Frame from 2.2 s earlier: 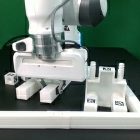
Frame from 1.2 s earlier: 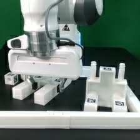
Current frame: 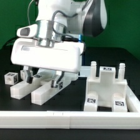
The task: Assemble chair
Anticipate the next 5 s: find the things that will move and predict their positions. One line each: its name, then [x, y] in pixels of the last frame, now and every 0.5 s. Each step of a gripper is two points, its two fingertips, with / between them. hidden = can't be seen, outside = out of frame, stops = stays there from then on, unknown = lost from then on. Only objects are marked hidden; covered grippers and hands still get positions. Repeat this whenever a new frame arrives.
white chair back: [46, 81] [47, 81] [47, 81] [46, 80] [45, 77] [47, 68] [43, 53] [39, 45] [39, 43] [39, 46] [39, 49]
gripper: [29, 83]/[50, 87] [37, 84]/[58, 87] [45, 89]/[66, 92] [49, 91]/[61, 92] [47, 91]/[57, 92] [52, 75]/[62, 75] [53, 71]/[63, 70] [48, 58]/[58, 57] [43, 60]/[53, 59] [48, 58]/[58, 58] [47, 66]/[57, 66]

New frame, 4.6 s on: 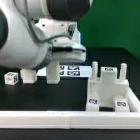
white chair back: [40, 46] [39, 49] [39, 53] [39, 56] stops
gripper: [47, 59]/[57, 59] [47, 69]/[57, 69] [47, 70]/[57, 71] [42, 69]/[62, 71] [40, 69]/[62, 71] [34, 72]/[58, 72] [28, 71]/[52, 71] [15, 68]/[35, 66] [3, 71]/[16, 67] [1, 70]/[10, 68] [2, 69]/[10, 70]

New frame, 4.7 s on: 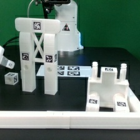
white chair back: [38, 55] [38, 55] [38, 55] [38, 55] [38, 55] [38, 55] [38, 55] [38, 55] [38, 56] [37, 55] [33, 45]
gripper: [3, 69]/[12, 67] [3, 70]/[11, 72] [7, 67]/[15, 69] [12, 61]/[20, 65] [13, 63]/[16, 70] [13, 67]/[9, 74] [17, 66]/[13, 74] [26, 66]/[23, 75] [30, 67]/[28, 74] [29, 69]/[28, 73] [24, 60]/[22, 63]

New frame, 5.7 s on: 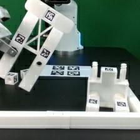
white chair back: [33, 44] [35, 48] [28, 47] [27, 52] [28, 57] [34, 61] [39, 65] [45, 68] [42, 69] [37, 67] [36, 69]
gripper: [18, 53]/[16, 55] [16, 53]/[15, 54] [5, 54]/[9, 55] [11, 58]/[18, 61] [8, 63]/[17, 67] [15, 56]/[24, 58] [24, 59]/[33, 61] [25, 62]/[34, 64] [40, 67]/[49, 71] [22, 59]/[30, 65] [32, 66]/[40, 73]

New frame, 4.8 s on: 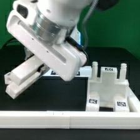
white chair back: [37, 67] [34, 72] [31, 76] [28, 80] [34, 87] [36, 90] [36, 90] [36, 90] [36, 89] [36, 75] [36, 53]
gripper: [30, 63]/[39, 69] [21, 69]/[28, 76] [19, 70]/[29, 80] [15, 67]/[33, 84] [17, 76]/[37, 90] [16, 80]/[35, 88] [25, 88]/[43, 96] [28, 94]/[46, 102] [33, 99]/[43, 104] [31, 86]/[39, 89] [34, 56]/[43, 58]

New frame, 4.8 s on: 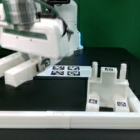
white chair back: [34, 57] [42, 47] [58, 39] [73, 39] [100, 41] [103, 44] [108, 50] [109, 52] [110, 53] [110, 55] [108, 55]
gripper: [32, 65]/[40, 67] [34, 58]/[43, 60] [64, 47]/[75, 49] [77, 47]/[89, 49] [108, 48]/[120, 50] [112, 52]/[124, 53] [115, 57]/[127, 58] [119, 60]/[132, 61] [119, 61]/[131, 62] [118, 61]/[130, 62] [117, 60]/[128, 61]

